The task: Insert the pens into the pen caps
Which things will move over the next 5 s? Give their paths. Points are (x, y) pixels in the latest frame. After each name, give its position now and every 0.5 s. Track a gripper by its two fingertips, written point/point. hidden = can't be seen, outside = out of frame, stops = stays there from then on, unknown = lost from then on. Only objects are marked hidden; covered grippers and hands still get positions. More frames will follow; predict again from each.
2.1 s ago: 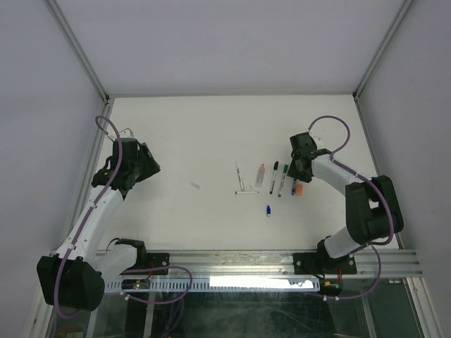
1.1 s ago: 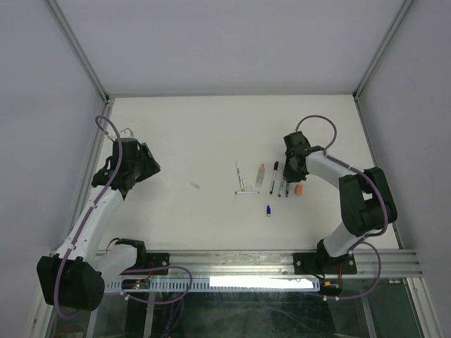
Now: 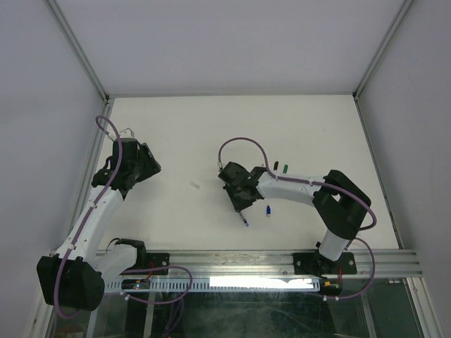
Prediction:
blue pen: (240, 213) (237, 218) (235, 218) (225, 205) (226, 202) (226, 199) (224, 199) (221, 200) (220, 203) (222, 207) (226, 208)
robot's left gripper: (147, 172)/(158, 166) (147, 172)/(159, 166) (152, 170)/(163, 165) (181, 192)/(191, 188) (187, 197)/(198, 193) (213, 191)/(224, 189) (213, 194)/(223, 192) (216, 193)/(220, 193) (216, 194)/(218, 194) (222, 198)/(225, 197) (226, 198)/(228, 198)
robot's right gripper: (238, 209)/(239, 208) (234, 214)/(236, 213) (233, 214)/(235, 213) (223, 199)/(225, 199) (225, 199)/(230, 198) (245, 200)/(251, 199) (249, 204)/(256, 203) (248, 208)/(255, 208) (239, 214)/(246, 214) (224, 209)/(233, 210) (220, 210)/(224, 211)

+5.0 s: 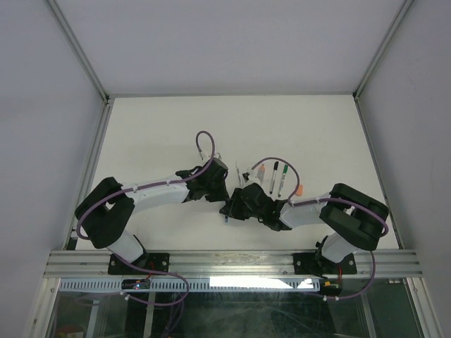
blue pen: (226, 208) (226, 210) (226, 210) (226, 211) (226, 212) (226, 213) (226, 214) (226, 215) stops
robot's left gripper: (226, 198)/(228, 198) (214, 191)/(222, 189) (183, 183)/(193, 178) (187, 184)/(199, 178) (192, 187)/(199, 184) (195, 186)/(198, 186) (217, 195)/(220, 195) (221, 197)/(224, 197) (224, 197)/(227, 197) (227, 200)/(230, 200) (226, 201)/(229, 201)
robot's right gripper: (221, 211)/(223, 211) (224, 212)/(224, 212) (241, 212)/(241, 212) (252, 215)/(253, 215) (257, 215)/(258, 215) (261, 212)/(262, 212) (263, 215)/(264, 215) (252, 227)/(252, 227) (235, 232)/(236, 232) (221, 229)/(221, 229) (221, 230)/(221, 230)

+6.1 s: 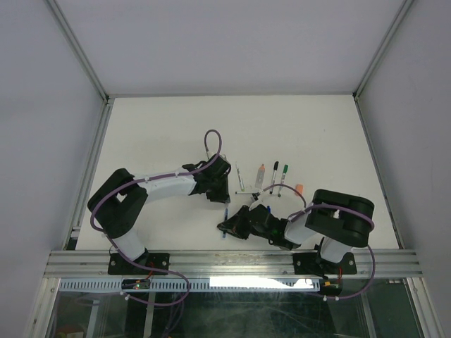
clear pen cap: (228, 203) (226, 202) (225, 202) (224, 202) (223, 202) (221, 201) (219, 201) stops
robot's left gripper: (226, 201)/(229, 201) (224, 201)/(227, 201) (224, 201)/(228, 201) (224, 201)/(227, 201) (222, 199)/(226, 199) (220, 197)/(224, 196) (217, 200)/(221, 200) (214, 199)/(218, 199) (209, 199)/(214, 199) (211, 198)/(214, 198) (217, 197)/(219, 197)

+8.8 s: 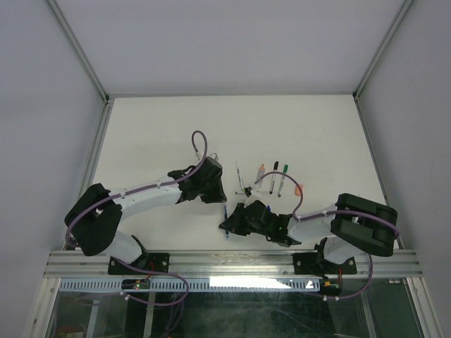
blue pen: (226, 220) (230, 218) (236, 215) (248, 218) (253, 218) (257, 218) (259, 219) (259, 219) (260, 219) stops
clear pen cap: (225, 203) (230, 202) (236, 200) (248, 203) (253, 204) (257, 204) (260, 204) (260, 204) (260, 205) stops
robot's left gripper: (223, 200)/(226, 200) (226, 202)/(227, 202) (224, 200)/(226, 199) (219, 187)/(228, 186) (222, 190)/(230, 186) (222, 197)/(230, 191) (220, 189)/(228, 182) (219, 181)/(229, 179) (220, 178)/(229, 179) (222, 185)/(225, 186) (220, 191)/(222, 192)
robot's right gripper: (221, 225)/(222, 225) (225, 223)/(225, 223) (231, 220)/(231, 220) (243, 223)/(243, 223) (246, 222)/(247, 222) (251, 222)/(252, 222) (254, 224)/(254, 224) stops

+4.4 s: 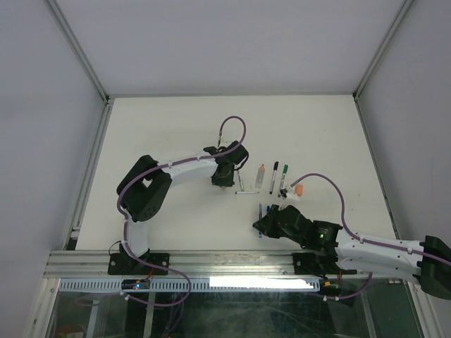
robot's left gripper: (221, 185)/(226, 186) (221, 190)/(222, 191) (221, 194)/(222, 195) (226, 179)/(230, 180) (214, 196)/(234, 188) (217, 200)/(232, 185) (218, 203)/(230, 187) (221, 204)/(231, 191) (221, 204)/(228, 193) (220, 202)/(227, 196) (212, 194)/(223, 194)

